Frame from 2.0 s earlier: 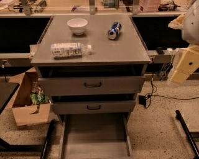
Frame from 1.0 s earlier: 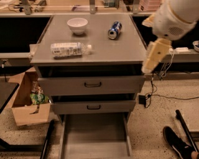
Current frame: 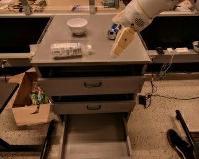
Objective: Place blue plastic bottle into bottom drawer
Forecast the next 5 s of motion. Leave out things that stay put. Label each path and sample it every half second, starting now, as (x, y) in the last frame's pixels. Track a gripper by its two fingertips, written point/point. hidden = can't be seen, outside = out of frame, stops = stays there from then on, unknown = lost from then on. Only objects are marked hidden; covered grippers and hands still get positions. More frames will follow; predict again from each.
clear plastic bottle: (70, 50) (70, 50) (70, 50) (70, 50) (70, 50) (70, 50) (70, 50) (69, 47) (67, 44) (66, 44) (65, 51)
robot gripper with yellow fingers: (113, 56)/(113, 20) (104, 57)/(103, 25) (95, 57)/(94, 28) (87, 58)/(87, 30) (81, 58)/(81, 32) (74, 57)/(74, 34) (70, 57)/(70, 41) (70, 54)/(70, 39) (69, 51)/(69, 37) (68, 52)/(67, 36) (68, 60)/(67, 43)

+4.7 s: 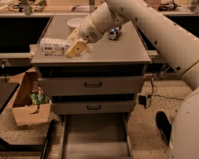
clear plastic bottle: (65, 48) (65, 53) (66, 71) (66, 87) (66, 88) (72, 104) (77, 120) (77, 122) (78, 129) (79, 134) (79, 137)
robot gripper with yellow fingers: (67, 56)/(67, 40) (68, 62)/(67, 45) (69, 79)/(67, 61) (69, 95)/(66, 77) (68, 97)/(66, 79) (74, 112)/(71, 96) (79, 127)/(77, 112) (79, 129)/(77, 115) (79, 136)/(78, 122) (79, 141)/(79, 127) (80, 143)/(79, 130)

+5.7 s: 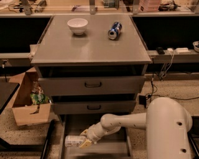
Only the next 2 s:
clear plastic bottle: (80, 141) (84, 142) (89, 143) (90, 146) (92, 149)
robot gripper with yellow fingers: (81, 147)/(80, 135) (84, 148)/(85, 136) (88, 148)/(90, 138) (88, 150)/(91, 136) (88, 152)/(92, 133)

